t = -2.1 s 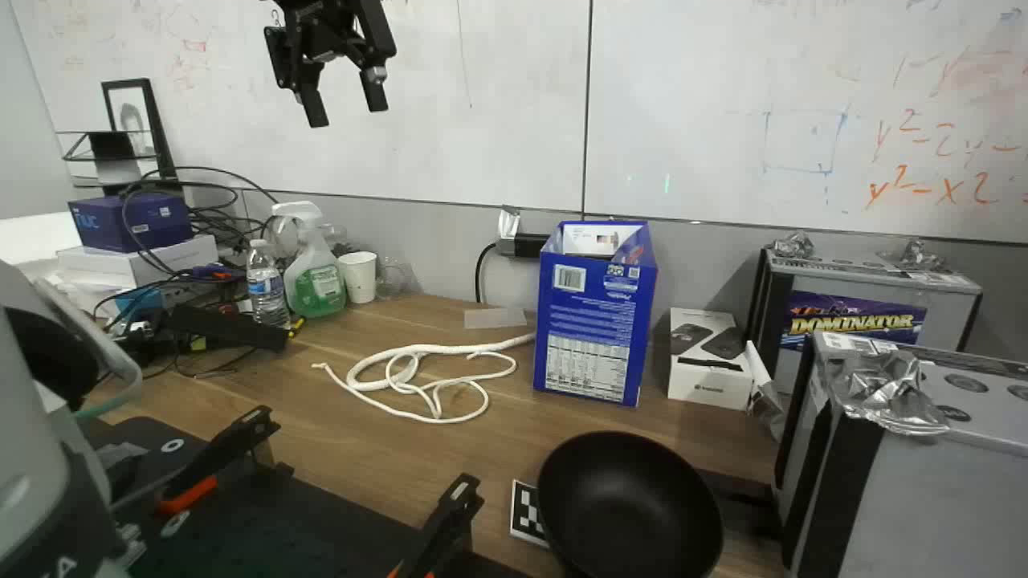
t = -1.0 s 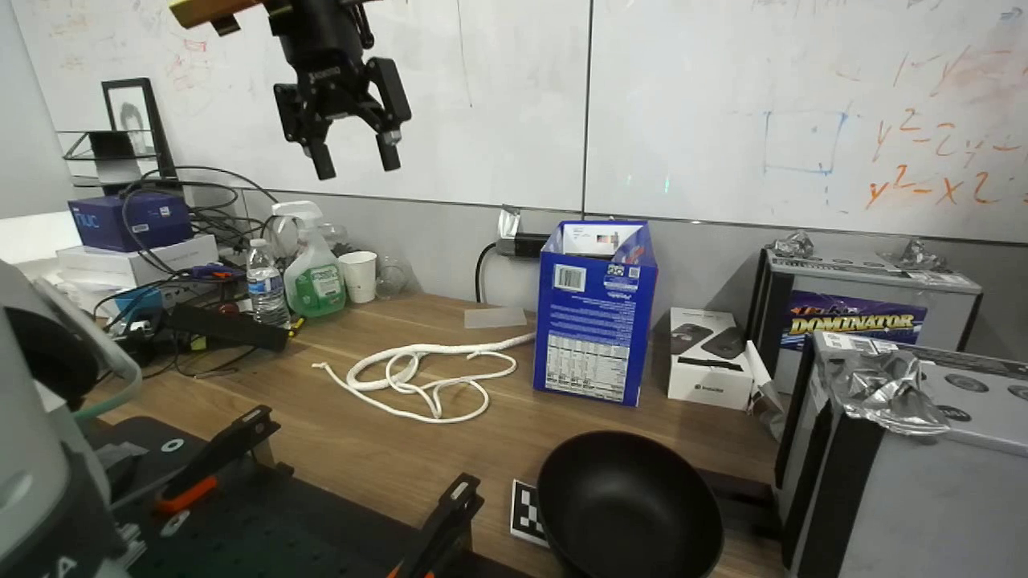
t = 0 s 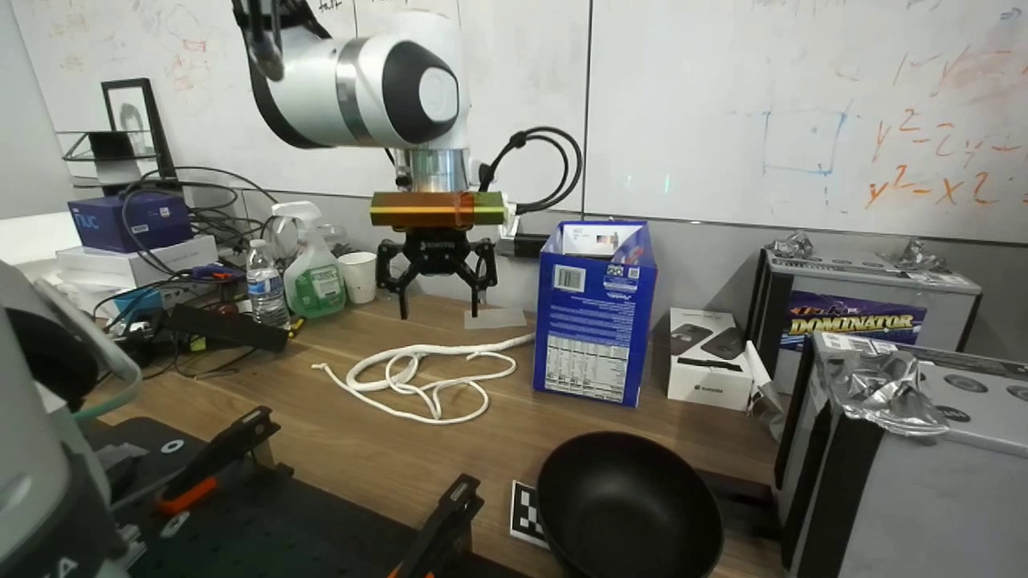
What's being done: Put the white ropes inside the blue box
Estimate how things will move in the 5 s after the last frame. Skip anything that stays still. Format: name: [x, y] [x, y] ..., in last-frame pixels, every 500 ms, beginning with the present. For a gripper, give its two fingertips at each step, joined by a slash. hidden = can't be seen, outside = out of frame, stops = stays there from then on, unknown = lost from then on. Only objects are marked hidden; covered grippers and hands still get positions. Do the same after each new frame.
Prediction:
gripper: [471, 312]/[407, 315] [471, 348]/[411, 352] [480, 379]/[422, 387] [477, 395]/[420, 403] [475, 406]/[419, 414] [476, 406]/[419, 414] [477, 405]/[421, 413] [477, 405]/[424, 413] [466, 406]/[441, 410] [457, 408]/[450, 409] [452, 399]/[444, 399]

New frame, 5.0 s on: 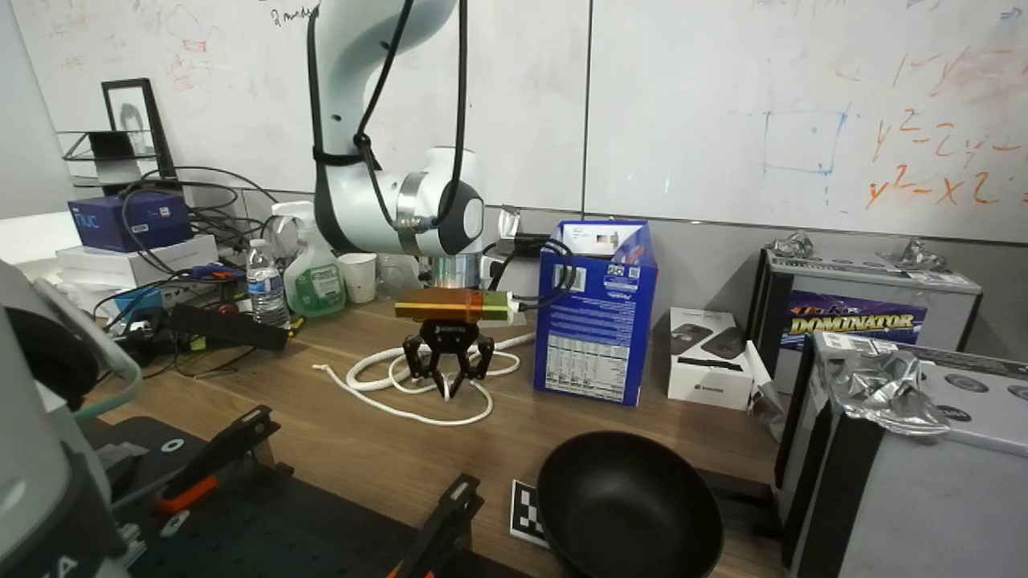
thin white rope: [432, 389] [447, 361] [467, 307] [489, 240] [514, 233] [517, 281] [516, 304] [513, 322] stops
gripper: [452, 399]/[444, 399] [469, 305]/[461, 304] [501, 172]/[494, 172] [543, 62]/[536, 64] [600, 54]/[592, 57] [618, 142]/[611, 144] [611, 200]/[605, 200] [623, 212]/[595, 212] [608, 198]/[562, 197] [503, 209]/[462, 201] [409, 270]/[383, 249]

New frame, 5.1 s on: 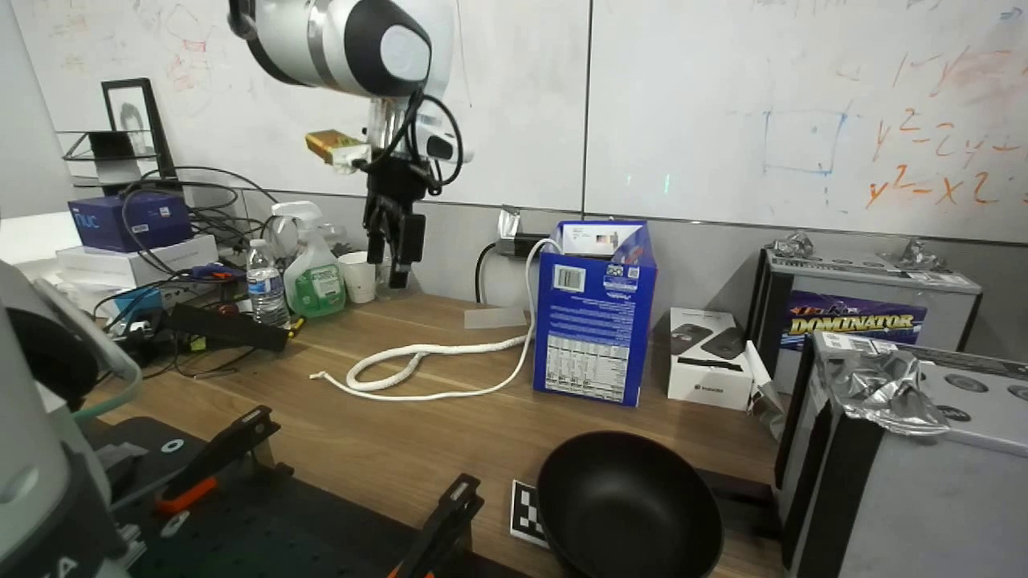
gripper: [398, 287]/[375, 265] [367, 361]/[359, 337] [386, 390]/[384, 365] [402, 398]/[401, 371] [407, 410]/[408, 382] [410, 415]/[412, 387] [410, 416]/[413, 388] [412, 414]/[415, 385] [414, 414]/[418, 384] [416, 413]/[419, 387] [419, 405]/[420, 397]

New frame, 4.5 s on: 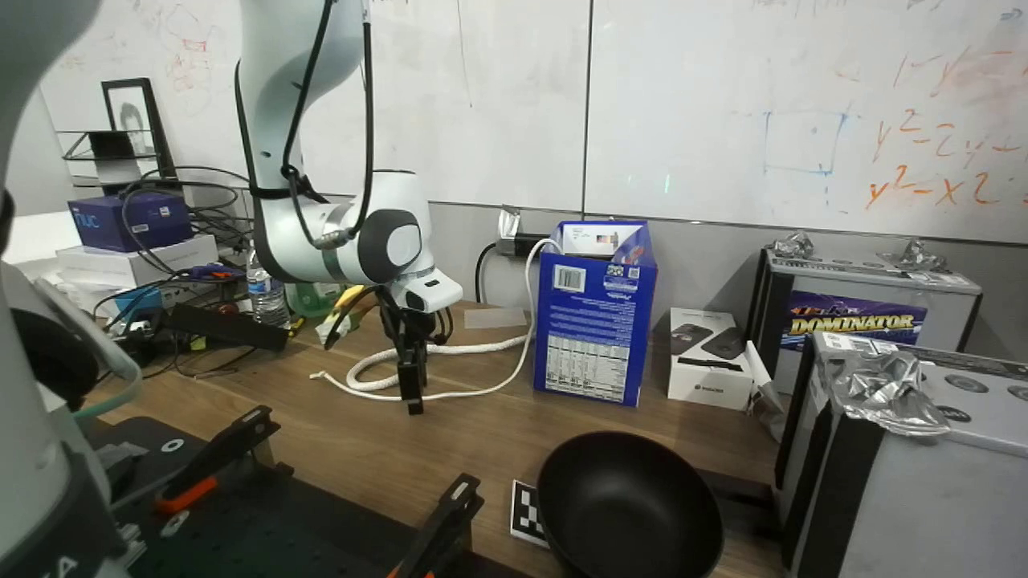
thin white rope: [512, 328] [512, 328] [512, 328] [518, 320] [529, 304] [541, 281] [550, 256] [560, 231] [569, 255] [572, 272] [572, 280]
gripper: [416, 413]/[419, 387] [419, 405]/[420, 397] [426, 403]/[427, 399] [454, 370]/[453, 366] [481, 295]/[479, 292] [536, 192]/[534, 190] [549, 80]/[547, 80] [579, 103]/[576, 103] [602, 170]/[600, 170] [608, 204]/[605, 204] [614, 228]/[610, 227]

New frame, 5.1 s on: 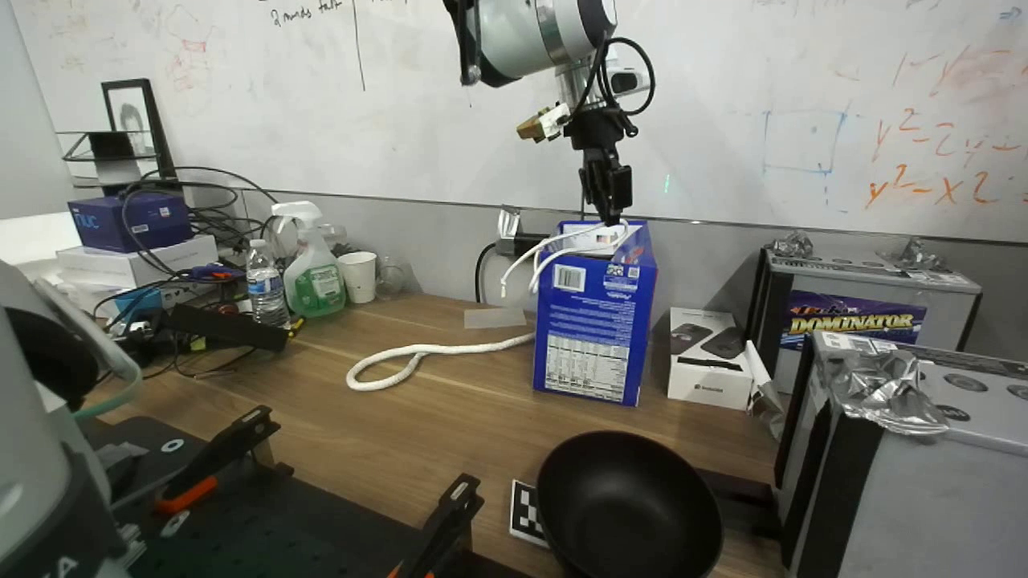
thin white rope: [572, 281] [572, 284] [574, 290] [576, 296] stops
gripper: [615, 229]/[611, 228] [615, 239]/[611, 238] [615, 245]/[603, 241] [622, 235]/[595, 228] [580, 211]/[551, 208] [520, 222]/[490, 221] [535, 268]/[493, 267] [561, 282]/[515, 276] [569, 283]/[523, 273] [567, 285]/[520, 272] [552, 283]/[516, 270]

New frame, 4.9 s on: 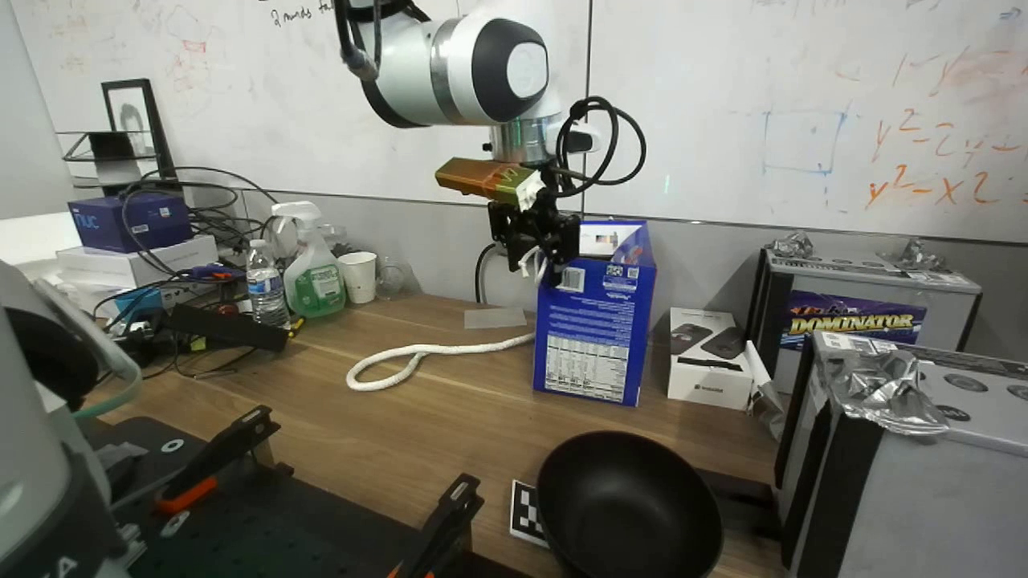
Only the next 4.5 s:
thin white rope: [578, 302] [577, 300] [585, 291] [593, 281] hidden hidden hidden hidden hidden hidden
gripper: [555, 283]/[515, 270] [541, 271]/[528, 265] [550, 232]/[548, 231] [574, 208]/[572, 207] [603, 232]/[598, 230] [619, 246]/[589, 234] [579, 231]/[537, 218] [483, 242]/[444, 230] [438, 283]/[400, 271] [441, 324]/[409, 310]

